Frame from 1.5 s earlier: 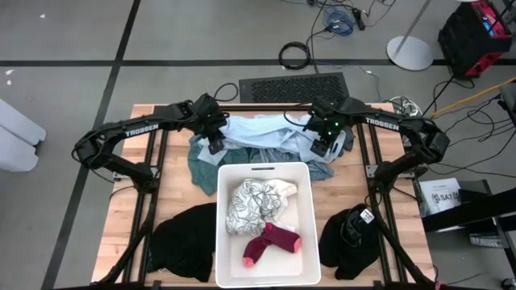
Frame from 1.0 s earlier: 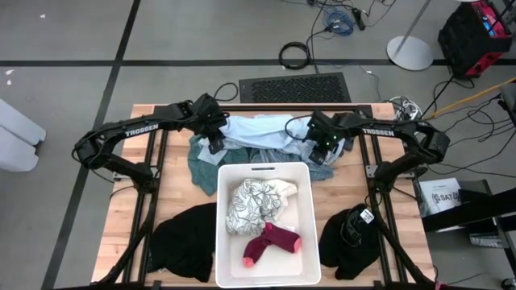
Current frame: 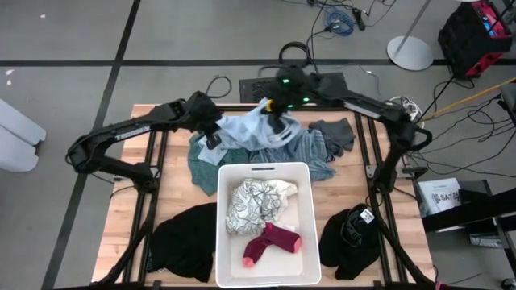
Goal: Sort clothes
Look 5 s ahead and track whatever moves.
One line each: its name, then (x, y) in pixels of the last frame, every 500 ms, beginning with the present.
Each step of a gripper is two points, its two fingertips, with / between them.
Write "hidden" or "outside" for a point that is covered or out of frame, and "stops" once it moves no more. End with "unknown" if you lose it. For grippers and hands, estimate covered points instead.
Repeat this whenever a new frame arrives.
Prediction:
robot's left gripper: (219, 127)/(220, 128) (203, 129)/(204, 130) (200, 120)/(202, 123) (202, 118)/(204, 121) (223, 112)/(225, 116) (229, 108)/(233, 117) (214, 119)/(220, 127) (208, 122)/(213, 130) (213, 128)/(213, 128) (216, 122)/(216, 122) (212, 114)/(212, 114)
robot's right gripper: (258, 111)/(258, 111) (228, 118)/(228, 118) (222, 122)/(223, 119) (225, 129)/(225, 117) (243, 120)/(244, 106) (253, 124)/(254, 110) (255, 130)/(255, 115) (259, 136)/(258, 122) (265, 139)/(264, 125) (283, 125)/(283, 109) (290, 122)/(290, 105)

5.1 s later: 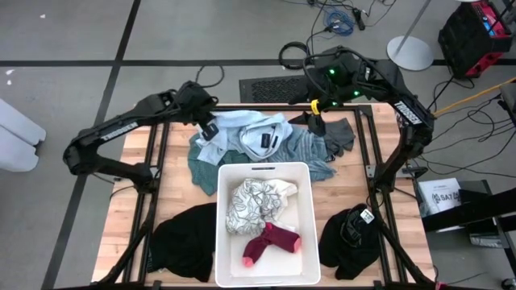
light blue shirt: (244, 135) (244, 135) (244, 135) (244, 135) (244, 137) (244, 137) (243, 135) (237, 132) (230, 128) (221, 118) (181, 107)
robot's left gripper: (215, 118)/(215, 118) (210, 121)/(212, 123) (207, 116)/(213, 125) (209, 112)/(218, 123) (211, 130)/(218, 139) (214, 132)/(214, 133) (216, 118)/(216, 119) (216, 113)/(217, 115) (216, 104)/(216, 105) (204, 90)/(203, 92) (153, 52)/(152, 53)
robot's right gripper: (289, 122)/(289, 105) (292, 125)/(292, 109) (296, 127)/(295, 111) (293, 135)/(293, 119) (294, 141)/(293, 126) (293, 139)/(293, 124) (291, 135)/(291, 120) (291, 132)/(292, 118) (291, 132)/(292, 118) (288, 131)/(288, 116) (285, 88)/(291, 72)

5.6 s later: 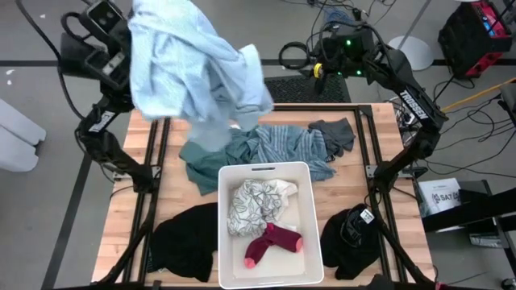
light blue shirt: (194, 68) (182, 118) (234, 164) (257, 174) (250, 199) (242, 224) (249, 225) (262, 212) (265, 211) (268, 209) (270, 208)
maroon and pink socks: (273, 242) (273, 242) (273, 242) (273, 243) (273, 243) (273, 244) (271, 248) stops
cream cloth: (281, 196) (281, 196) (281, 196) hidden hidden (281, 196) (281, 196) (282, 196) (286, 194) (291, 193) (294, 193)
robot's left gripper: (153, 3)/(151, 4) (153, 53)/(150, 56) (227, 123)/(225, 125) (269, 119)/(269, 121) (269, 166)/(269, 167) (214, 242)/(214, 244) (254, 195)/(254, 197) (245, 194)/(246, 195) (256, 204)/(257, 205) (251, 186)/(256, 195) (238, 150)/(244, 161)
robot's right gripper: (300, 71)/(308, 56) (310, 70)/(320, 57) (310, 70)/(320, 58) (312, 71)/(322, 59) (323, 77)/(333, 65) (323, 121)/(335, 115) (304, 107)/(315, 101) (303, 123)/(309, 114) (300, 129)/(306, 121) stops

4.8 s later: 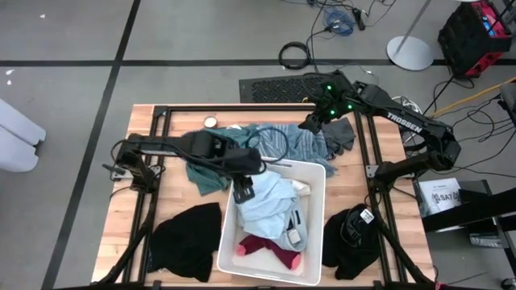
teal garment: (215, 155) (215, 155) (215, 155) (215, 155) (215, 157) (214, 163) (214, 153) (207, 123) (186, 127) (185, 162) (192, 173)
robot's left gripper: (248, 171)/(251, 182) (219, 116)/(228, 125) (213, 126)/(222, 130) (218, 133)/(227, 135) (212, 148)/(221, 151) (215, 173)/(215, 174) (220, 143)/(221, 143) (173, 63)/(173, 63) (140, 72)/(140, 72) (189, 123)/(189, 123) (186, 152)/(186, 152)

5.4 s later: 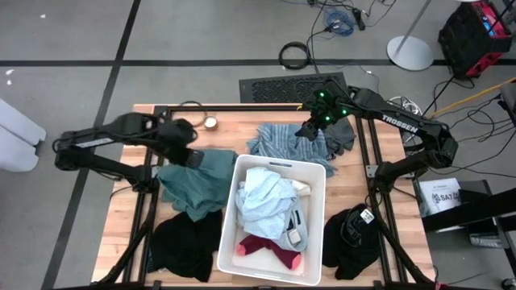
light blue shirt: (270, 207) (270, 207) (270, 207) (269, 207) (264, 210) (250, 216) (247, 209) (257, 178) (267, 147) (255, 150) (256, 149)
blue striped garment: (292, 148) (292, 148) (292, 148) (292, 148) (292, 149) (302, 142) (321, 129) (353, 120) (385, 111) (375, 109) (377, 117)
white plastic bin: (274, 221) (274, 221) (274, 221) (273, 221) (266, 223) (248, 224) (246, 213) (257, 177) (267, 141) (257, 141) (261, 139)
maroon and pink socks: (268, 249) (268, 249) (268, 249) (268, 249) (262, 252) (246, 256) (244, 245) (262, 210) (279, 176) (263, 181) (261, 176)
white leaf-patterned cloth: hidden hidden hidden hidden hidden hidden (250, 195) (255, 164) (259, 133) (252, 137) hidden
cream cloth: (294, 193) (294, 193) (294, 193) (294, 193) (291, 195) (283, 199) (280, 190) (281, 154) (282, 118) (277, 128) (275, 129)
robot's left gripper: (194, 163)/(194, 164) (195, 169)/(200, 174) (223, 158)/(230, 162) (234, 168)/(243, 171) (235, 171)/(237, 172) (222, 167)/(222, 167) (234, 160)/(234, 160) (241, 144)/(241, 144) (227, 111)/(227, 111) (225, 108)/(225, 107) (223, 106)/(223, 106)
robot's right gripper: (295, 134)/(302, 127) (307, 149)/(315, 142) (300, 148)/(308, 141) (302, 142)/(311, 136) (300, 144)/(308, 137) (303, 145)/(303, 145) (327, 105)/(327, 105) (386, 73)/(386, 73) (417, 70)/(417, 70) (410, 71)/(410, 71) (407, 75)/(407, 75)

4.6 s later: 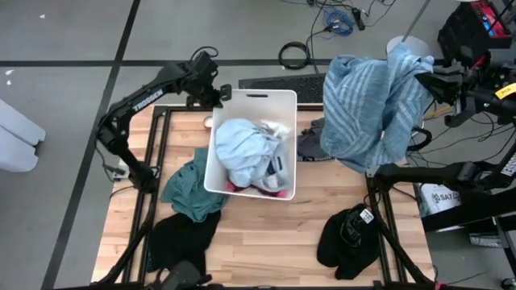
blue striped garment: (373, 107) (378, 119) (376, 120) (375, 120) (373, 126) (372, 158) (367, 186) (348, 201) (328, 212) (313, 222) (310, 230)
white plastic bin: (252, 145) (263, 138) (263, 140) stops
maroon and pink socks: (255, 185) (263, 174) (261, 175) stops
robot's left gripper: (222, 107)/(222, 107) (223, 107)/(224, 107) (226, 106)/(229, 105) (226, 105)/(234, 103) (213, 86)/(220, 85) (232, 94)/(232, 101) (267, 147)/(265, 158) (285, 167)/(286, 176) (279, 165)/(282, 174) (269, 202)/(271, 214) (261, 210)/(263, 223)
robot's right gripper: (410, 72)/(410, 72) (407, 76)/(407, 76) (407, 76)/(407, 76) (406, 78)/(406, 78) (403, 83)/(403, 83) (396, 128)/(396, 128) (380, 137)/(380, 137) (365, 174)/(365, 174) (340, 212)/(340, 212) (316, 222)/(315, 219) (327, 237)/(329, 231)

